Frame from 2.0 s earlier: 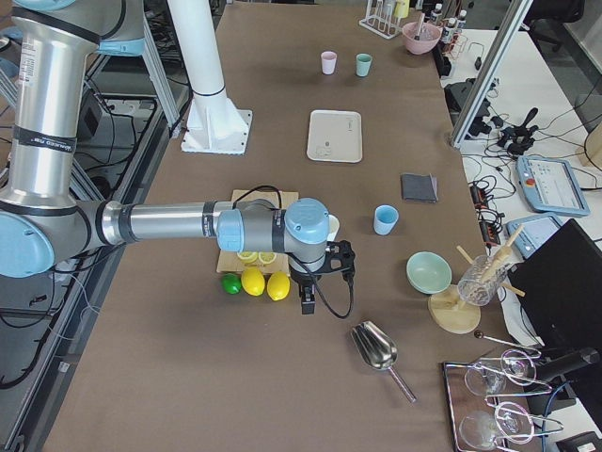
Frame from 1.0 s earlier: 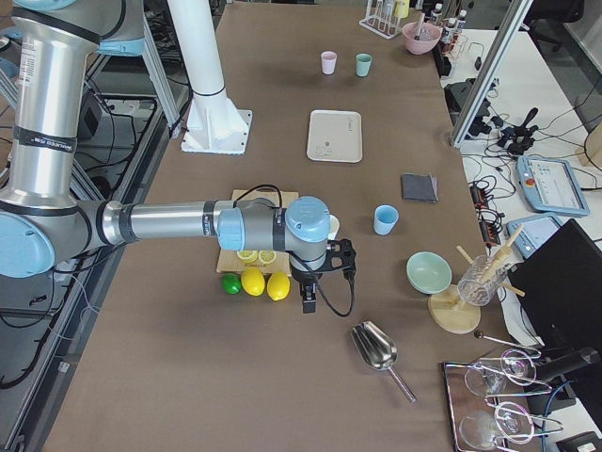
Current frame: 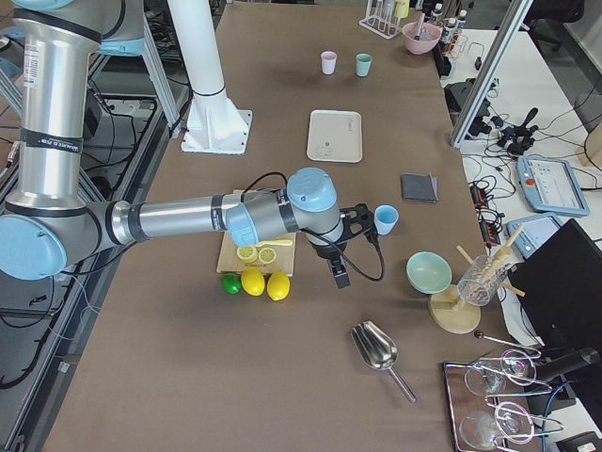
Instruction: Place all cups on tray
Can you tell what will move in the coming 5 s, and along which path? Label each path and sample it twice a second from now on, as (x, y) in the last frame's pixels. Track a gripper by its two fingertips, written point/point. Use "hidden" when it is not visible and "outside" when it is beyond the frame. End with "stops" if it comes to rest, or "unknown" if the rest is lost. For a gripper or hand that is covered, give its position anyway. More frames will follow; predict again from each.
green cup: (363, 64) (363, 64) (363, 64) (363, 64) (363, 64) (363, 65) (364, 66) (361, 75) (353, 97) (352, 102) (351, 108)
robot's left gripper: outside outside outside/(361, 7) (368, 31)/(366, 38) (366, 48)/(363, 56) (362, 56)/(360, 62) (361, 62)/(360, 62) (362, 68)/(362, 68) (351, 94)/(351, 95) (344, 108)/(344, 108) (345, 107)/(345, 108)
robot's right gripper: (331, 253)/(342, 284) (359, 221)/(368, 249) (369, 197)/(376, 223) (370, 192)/(375, 216) (370, 193)/(375, 217) (370, 194)/(376, 217) (369, 194)/(375, 218) (369, 201)/(374, 225) (370, 209)/(376, 232) (377, 207)/(382, 230) (384, 205)/(390, 227)

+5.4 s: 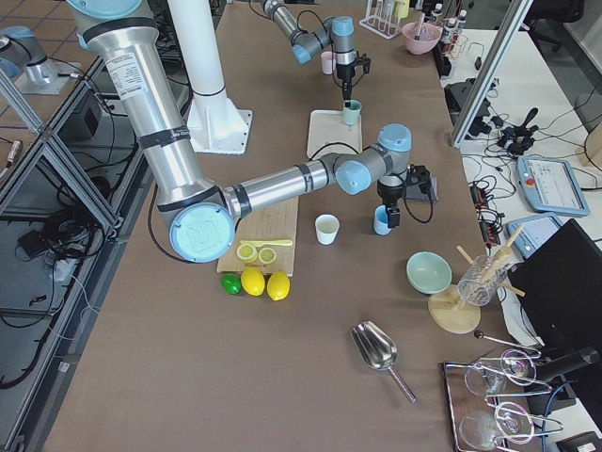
blue cup: (385, 219) (385, 219) (385, 219) (385, 219) (379, 192) (373, 161) (364, 152) (355, 147) stops
robot's left gripper: (347, 104)/(347, 106) (353, 92)/(351, 100) (360, 81)/(357, 89) (363, 76)/(360, 84) (367, 67)/(364, 75) (368, 60)/(364, 67) (370, 53)/(365, 61) (370, 53)/(366, 60) (359, 46)/(355, 54) (343, 37)/(338, 46) (335, 41)/(330, 50)
robot's right gripper: (386, 205)/(391, 226) (389, 206)/(394, 227) (385, 214)/(390, 233) (383, 219)/(385, 233) (384, 202)/(384, 202) (372, 166)/(372, 167) (352, 149)/(351, 150) (348, 140)/(345, 150) (352, 122)/(347, 139) (365, 136)/(365, 155) (368, 153)/(372, 173)

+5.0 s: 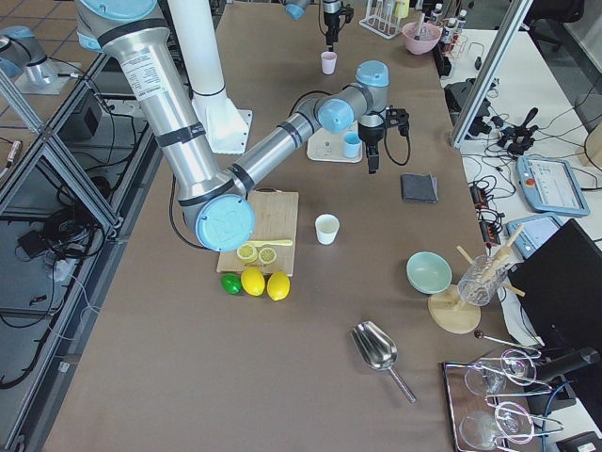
pink cup: (328, 62) (327, 63) (328, 65) (331, 73) (330, 88) (326, 105) (325, 111) stops
cream cup: (326, 229) (326, 229) (326, 229) (326, 229) (326, 229) (326, 229) (326, 229) (326, 229) (326, 229) (329, 219) (332, 205)
robot's left gripper: (335, 41)/(330, 50) (330, 50)/(326, 58) (328, 58)/(327, 59) (334, 63)/(334, 63) (331, 86)/(330, 87) (326, 100)/(326, 101) (328, 96)/(327, 100) (344, 66)/(341, 75) stops
robot's right gripper: (368, 153)/(372, 173) (367, 162)/(371, 182) (366, 171)/(370, 191) (356, 198)/(360, 220) (348, 213)/(352, 238) (345, 219)/(348, 244) (343, 220)/(346, 245) (339, 221)/(342, 246) (332, 223)/(334, 246) (330, 227)/(331, 247) (329, 228)/(329, 235)

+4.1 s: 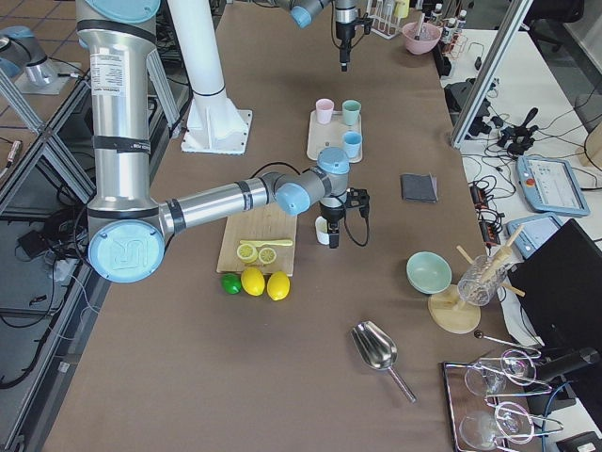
cream cup: (326, 229) (330, 215) (333, 201) (335, 186) (328, 165) (321, 143) stops
robot's left gripper: (346, 62)/(343, 71) (346, 63)/(343, 71) (346, 63)/(343, 72) (346, 63)/(343, 72) (346, 63)/(343, 72) (345, 64)/(342, 73) (345, 64)/(342, 73) (347, 54)/(343, 64) (355, 23)/(349, 33) outside/(348, 2) outside
robot's right gripper: (331, 224)/(333, 246) (330, 227)/(330, 245) (330, 225)/(330, 229) (334, 191)/(334, 191) (328, 151)/(327, 152) (320, 139)/(319, 140) (328, 128)/(323, 141) (344, 135)/(341, 153) (349, 186)/(351, 208) (344, 247)/(350, 275) (324, 281)/(329, 313)

